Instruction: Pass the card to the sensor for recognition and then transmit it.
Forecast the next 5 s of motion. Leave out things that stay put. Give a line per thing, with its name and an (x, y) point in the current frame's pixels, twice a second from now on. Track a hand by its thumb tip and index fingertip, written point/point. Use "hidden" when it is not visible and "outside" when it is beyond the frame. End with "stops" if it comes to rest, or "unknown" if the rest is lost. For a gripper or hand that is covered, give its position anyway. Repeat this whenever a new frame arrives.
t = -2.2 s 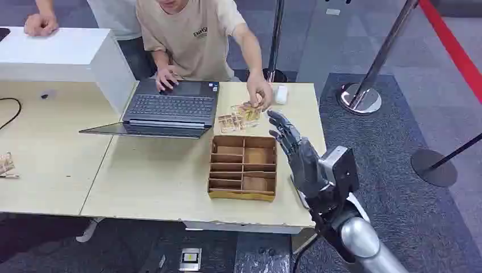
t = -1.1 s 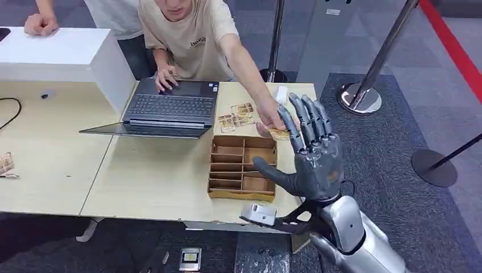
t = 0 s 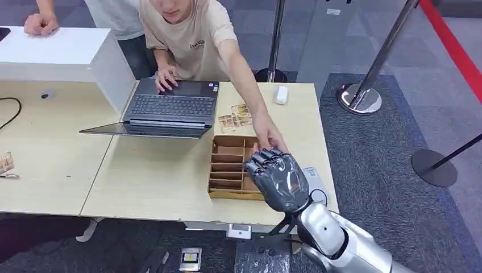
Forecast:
printed tan card: hidden hidden hidden (304, 143) hidden hidden (309, 171) (312, 173) (314, 178) (308, 166) (302, 155)
grey card reader pad: (307, 188) (302, 182) (297, 177) (291, 172) (297, 175) (302, 178) (306, 180) stops
five-fingered robot hand: (255, 173)/(246, 165) (268, 164)/(261, 154) (281, 154)/(275, 143) (294, 145)/(290, 131) (299, 152)/(294, 138) (303, 160)/(298, 146) (308, 160)/(304, 146) (310, 164)/(307, 148) (313, 169)/(310, 153) (307, 158)/(305, 141) (302, 146)/(300, 128)
seated person's right hand (image right): (260, 150)/(273, 156) (264, 152)/(276, 156) (269, 155)/(279, 156) (273, 157)/(282, 156) (278, 161)/(288, 155) (283, 165)/(294, 154) (279, 155)/(295, 151) (253, 140)/(269, 151) (255, 136)/(267, 142) (248, 128)/(260, 136) (241, 120)/(252, 130)

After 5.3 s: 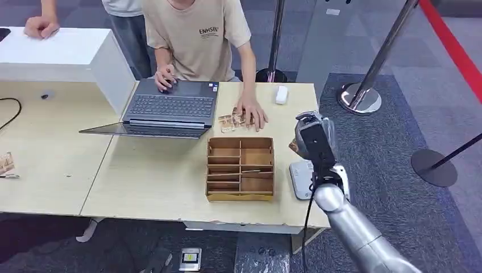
printed tan card: (299, 148) (285, 78) hidden (254, 101) (250, 102) (247, 106) (244, 112) (242, 118) stops
five-fingered robot hand: (298, 140)/(297, 121) (271, 74)/(266, 62) (238, 85)/(231, 78) (242, 101)/(243, 74) (246, 149)/(264, 100) (245, 167)/(262, 115) (244, 175)/(254, 126) (242, 183)/(246, 136) (242, 183)/(247, 139) (242, 182)/(248, 142) (251, 177)/(251, 158)
seated person's right hand (image right): (237, 115)/(247, 126) (254, 106)/(246, 112) (237, 75)/(246, 83) (249, 85)/(254, 99) (252, 97)/(255, 105) (246, 103)/(250, 110) (239, 107)/(245, 115) (231, 111)/(240, 119) (230, 113)/(237, 122) (229, 114)/(235, 125) (228, 115)/(234, 126)

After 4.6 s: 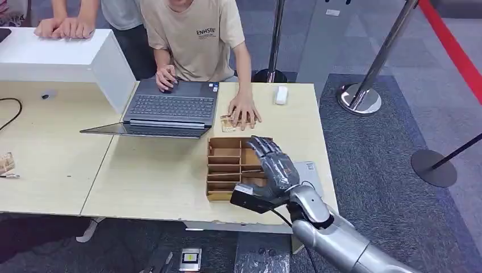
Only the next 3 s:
printed tan card: (248, 172) (249, 172) (247, 153) (244, 130) (242, 107) (242, 94) (242, 84)
five-fingered robot hand: (242, 182)/(248, 143) (253, 176)/(252, 162) (254, 157)/(253, 148) (253, 134)/(252, 126) (251, 111)/(252, 103) (248, 100)/(248, 90) (245, 93)/(243, 78)
seated person's right hand (image right): (229, 115)/(234, 126) (228, 115)/(234, 126) (228, 115)/(234, 126) (229, 115)/(235, 125) (229, 115)/(235, 125) (231, 98)/(238, 107) (234, 78)/(241, 84)

